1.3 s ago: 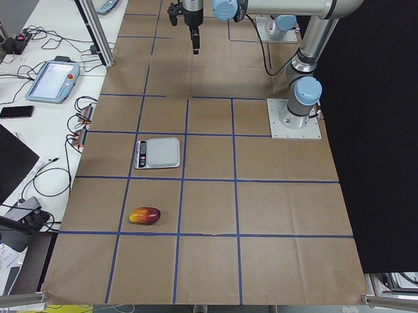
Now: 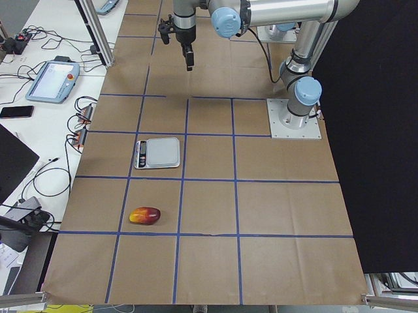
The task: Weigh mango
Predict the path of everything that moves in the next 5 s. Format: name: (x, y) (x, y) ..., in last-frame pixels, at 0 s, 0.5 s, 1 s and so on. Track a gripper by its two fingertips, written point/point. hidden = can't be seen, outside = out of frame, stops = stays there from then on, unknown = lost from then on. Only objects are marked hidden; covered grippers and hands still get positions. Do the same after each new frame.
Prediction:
red-yellow mango: (145, 215) (145, 215) (145, 215) (145, 215) (145, 215) (145, 215) (143, 214) (143, 207) (150, 184) (157, 161) (161, 148)
black robot gripper: (189, 70)/(190, 63) (173, 119)/(174, 109) (157, 167)/(159, 155) (146, 205)/(148, 190) (143, 225)/(145, 208) (144, 230)/(146, 214) (143, 228)/(145, 212) (144, 220)/(146, 205) (152, 194)/(153, 181) (160, 169)/(161, 158) (167, 145)/(167, 135)

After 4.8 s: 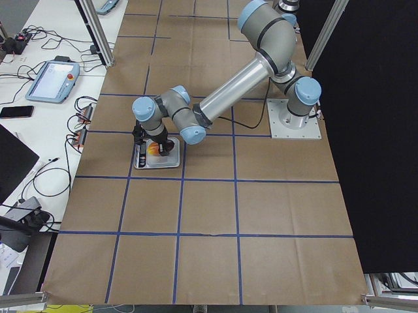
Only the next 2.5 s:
black robot gripper: (164, 155)/(165, 145) (170, 134)/(170, 124) (176, 112)/(176, 103) (185, 79)/(186, 72) (192, 55)/(193, 49) (193, 55)/(194, 48)

